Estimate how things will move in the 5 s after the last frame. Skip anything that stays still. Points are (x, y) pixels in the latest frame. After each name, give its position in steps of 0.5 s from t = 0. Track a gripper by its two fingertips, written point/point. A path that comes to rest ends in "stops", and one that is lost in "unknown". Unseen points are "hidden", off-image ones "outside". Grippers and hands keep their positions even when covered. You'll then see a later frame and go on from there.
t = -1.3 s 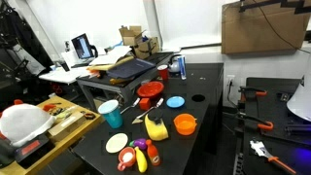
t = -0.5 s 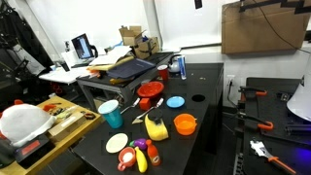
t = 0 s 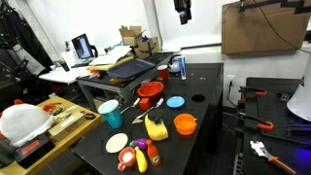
gripper: (188, 21)/(184, 24) (178, 36)/(171, 42) (173, 53)/(164, 60) (169, 68)/(159, 77) (169, 80)/(156, 91) (166, 90)/(150, 101) (163, 99)/(146, 110) (163, 105)/(147, 116) (162, 108)/(148, 119) (161, 111)/(148, 121) (160, 111)/(148, 120)

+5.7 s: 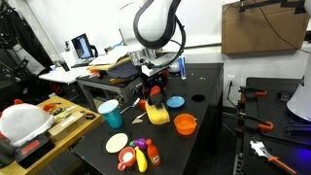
yellow sponge with black knob handle: (157, 110) (161, 88) (166, 71) (168, 67) (175, 64) (187, 61) (196, 60) (203, 59) (205, 70) (210, 81) hidden
gripper: (162, 97)/(151, 105) (167, 74)/(155, 80) (172, 59)/(161, 64) (173, 54)/(162, 60) (180, 52)/(169, 59) (193, 50)/(182, 56) (203, 50)/(191, 55) (211, 50)/(199, 54) (211, 48)/(196, 53) (200, 56)/(185, 65) (197, 70)/(188, 79)

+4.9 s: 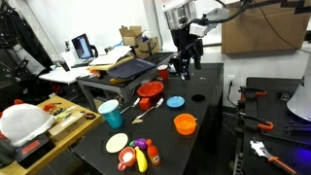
gripper: (197, 69)/(187, 79) (196, 73)/(194, 76) (199, 76)/(199, 76) (197, 77)/(197, 77) (195, 75)/(195, 76) (195, 74)/(193, 75) (192, 74)/(187, 81) (188, 78)/(182, 87) (189, 86)/(184, 95) (188, 94)/(185, 104) (187, 103)/(184, 114)

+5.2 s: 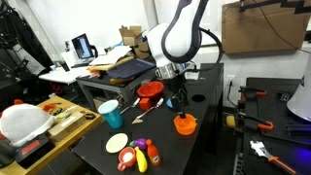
orange plastic bowl: (185, 124) (185, 124) (185, 124) (184, 121) (181, 110) (180, 96) (179, 83) (183, 75) (189, 73) (186, 75) (174, 76)
gripper: (186, 106)/(183, 117) (187, 110)/(184, 122) (189, 115)/(188, 124) (187, 115)/(187, 116) (185, 105)/(184, 106) (186, 92)/(185, 92) (185, 79)/(185, 80) (190, 72)/(190, 72) (197, 71)/(196, 71) (193, 74)/(193, 74) (180, 74)/(179, 75)

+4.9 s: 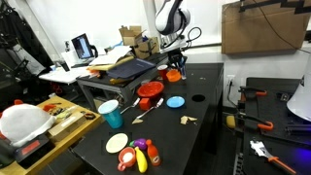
orange plastic bowl: (173, 75) (176, 81) (178, 84) stops
gripper: (181, 74)/(180, 74) (178, 76)/(177, 76) (177, 75)/(169, 78) (177, 78)/(162, 86) (184, 77)/(172, 87) (190, 65)/(186, 75) (196, 55)/(194, 64) (196, 57)/(194, 66) (197, 59)/(195, 68) (193, 72)/(185, 81) (187, 87)/(180, 93)

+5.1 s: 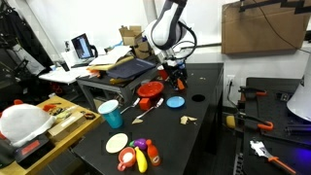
gripper: (186, 88)/(180, 93) (177, 89)/(177, 89) (177, 87)/(175, 89) (180, 84)/(171, 90) (179, 77)/(168, 85) (174, 71)/(165, 77) (174, 71)/(166, 77) (175, 71)/(164, 78) (174, 73)/(166, 79) (178, 83)/(176, 85) (179, 86)/(178, 86)

